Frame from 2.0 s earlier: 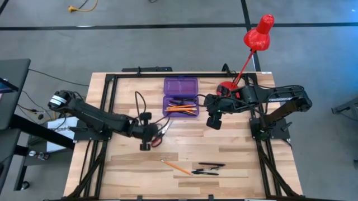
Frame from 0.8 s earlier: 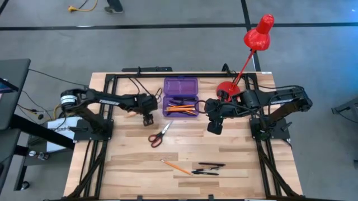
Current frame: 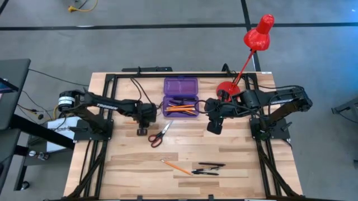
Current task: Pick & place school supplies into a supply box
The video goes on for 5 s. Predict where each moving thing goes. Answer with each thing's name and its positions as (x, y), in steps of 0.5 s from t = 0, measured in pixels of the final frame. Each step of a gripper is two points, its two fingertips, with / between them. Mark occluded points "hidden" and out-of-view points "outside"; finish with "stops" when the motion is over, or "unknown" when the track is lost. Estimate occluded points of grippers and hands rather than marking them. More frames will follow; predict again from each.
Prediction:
orange pencil: hidden hidden (150, 130) hidden hidden (181, 104) stops
robot's left gripper: (148, 124)/(147, 127) (155, 132)/(155, 132) (166, 128)/(166, 128) (170, 109)/(170, 109) (182, 101)/(182, 101) (192, 103)/(192, 103) (188, 100)/(188, 102) (185, 105)/(185, 109) (167, 123)/(166, 127) (155, 130)/(155, 134) (153, 137)/(153, 141)

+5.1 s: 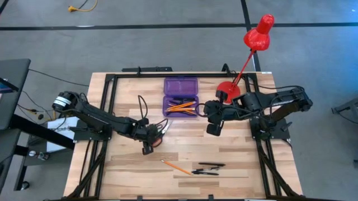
red-handled scissors: (160, 135) (161, 134) (163, 135) (164, 137) (165, 132) (171, 116) (177, 100) (181, 101) (179, 102) (178, 105) (178, 106)
robot's left gripper: (153, 137)/(154, 141) (154, 139)/(155, 143) (151, 141)/(152, 144) (150, 140)/(150, 142) (154, 139)/(153, 140) (161, 119)/(161, 121) (164, 102)/(164, 104) (171, 104)/(171, 106) (167, 107)/(167, 109) (168, 105)/(167, 110) (166, 112)/(165, 117)
robot's right gripper: (205, 115)/(206, 110) (205, 115)/(206, 110) (205, 114)/(206, 109) (205, 114)/(206, 109) (205, 112)/(206, 108) (205, 112)/(206, 107) (205, 110)/(206, 105) (204, 109)/(206, 104) (204, 110)/(206, 105) (204, 110)/(206, 105) (207, 130)/(207, 125)

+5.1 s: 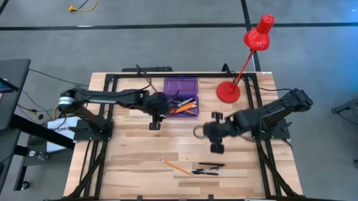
black and silver pen: (206, 169) (206, 169) (206, 169) (206, 169) (206, 169) (206, 167) (206, 160) (201, 152) (193, 124) (187, 111) (183, 104)
black pen: (212, 164) (212, 164) (212, 164) (212, 164) (212, 162) (212, 159) (211, 156) stops
robot's left gripper: (166, 113)/(165, 118) (162, 115)/(162, 120) (162, 120)/(162, 125) (159, 123)/(159, 129) (158, 124)/(159, 129) (158, 122)/(159, 128) (158, 121)/(159, 127) (158, 121)/(159, 127) (155, 125)/(155, 130) (151, 126)/(152, 131) (151, 123)/(153, 128)
robot's right gripper: (207, 137)/(207, 132) (212, 168)/(211, 163) (212, 171)/(212, 166) (215, 170)/(214, 165) (215, 169)/(215, 164) (215, 166)/(215, 163) (213, 161)/(213, 161) (208, 153)/(208, 153) (198, 127)/(198, 127) (193, 107)/(194, 107) (192, 103)/(192, 102)

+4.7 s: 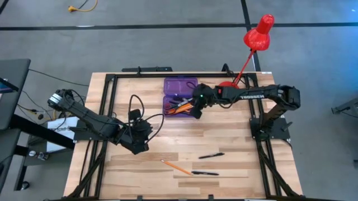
black pen: (211, 156) (211, 156) (211, 156) (211, 156) (211, 156) (211, 156) (211, 156) (211, 155) (206, 145) (198, 128) (186, 109)
robot's right gripper: (192, 104)/(192, 104) (190, 106)/(190, 105) (189, 105)/(190, 103) (193, 114)/(194, 111) (205, 140)/(205, 136) (218, 156)/(218, 153) (218, 158)/(218, 154) (219, 158)/(219, 157) (216, 156)/(216, 155) (205, 134)/(205, 134) (190, 107)/(190, 107)

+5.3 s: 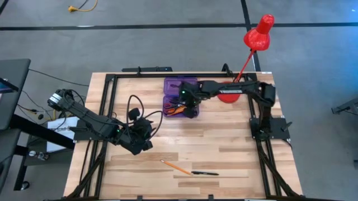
robot's left gripper: (153, 122)/(155, 127) (152, 121)/(154, 126) (157, 138)/(156, 144) (162, 155)/(160, 160) (170, 161)/(168, 166) (176, 164)/(174, 168) (172, 155)/(172, 155) (172, 146)/(172, 146) (174, 137)/(174, 137) (175, 130)/(175, 130) (177, 123)/(177, 123)
robot's right gripper: (186, 107)/(186, 106) (189, 109)/(190, 106) (191, 116)/(191, 109) (209, 127)/(210, 120) (219, 134)/(220, 128) (225, 135)/(226, 130) (227, 135)/(228, 129) (226, 134)/(228, 129) stops

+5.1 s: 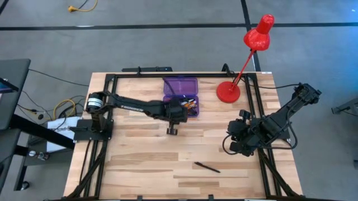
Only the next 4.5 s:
robot's left gripper: (179, 119)/(179, 119) (176, 100)/(176, 100) (176, 100)/(176, 100) (178, 102)/(178, 102) (178, 102)/(178, 106) (170, 113)/(170, 116) (153, 122)/(152, 125) (144, 117)/(144, 120) stops
robot's right gripper: (227, 132)/(229, 126) (227, 132)/(229, 127) (227, 132)/(229, 127) (227, 132)/(229, 127) (227, 132)/(228, 127) (207, 145)/(208, 139) (202, 163)/(203, 158) (207, 172)/(208, 167) (208, 169)/(209, 164) (209, 166)/(210, 163)

